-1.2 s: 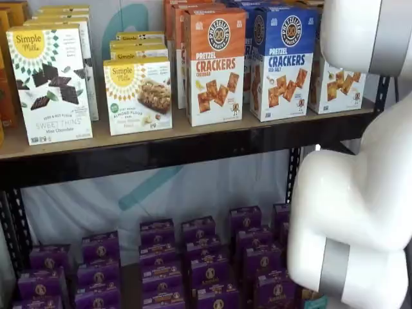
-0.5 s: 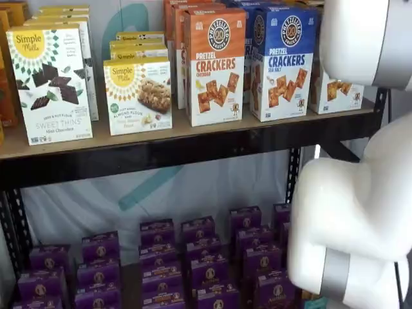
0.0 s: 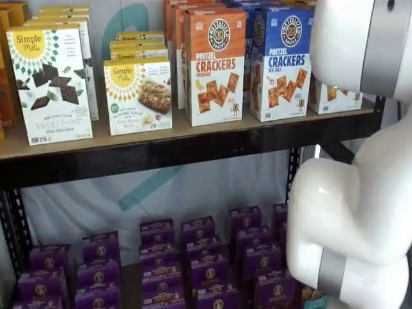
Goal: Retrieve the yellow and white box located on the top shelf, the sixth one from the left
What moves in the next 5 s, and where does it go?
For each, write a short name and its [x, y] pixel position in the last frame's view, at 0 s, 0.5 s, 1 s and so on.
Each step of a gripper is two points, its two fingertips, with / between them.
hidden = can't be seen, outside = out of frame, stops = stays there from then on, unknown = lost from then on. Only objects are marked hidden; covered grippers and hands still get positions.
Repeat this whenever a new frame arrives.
robot gripper: [339, 65]/[393, 62] [340, 66]/[394, 63] [344, 54]/[395, 52] [341, 49]/[391, 46] [338, 45]/[386, 43] [334, 42]/[381, 39] [333, 42]/[380, 39] [333, 42]/[380, 40] [333, 42]/[379, 40] [334, 42]/[377, 40] [334, 42]/[375, 40]

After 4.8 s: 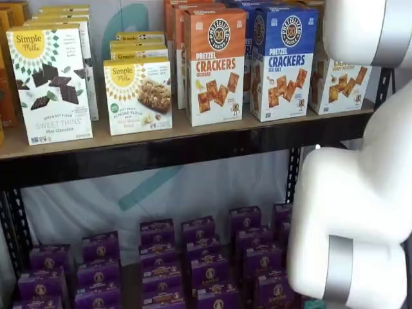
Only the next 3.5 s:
yellow and white pretzel cracker box: [343, 59] [343, 59] [345, 58] [351, 58] [358, 65] [359, 78] [350, 86] [344, 90]
robot gripper: [334, 42]/[375, 40] [334, 42]/[375, 40] [336, 42]/[376, 39] [342, 42]/[384, 39] [349, 49]/[394, 46] [350, 61]/[398, 57] [349, 67]/[393, 64] [348, 71]/[389, 68]

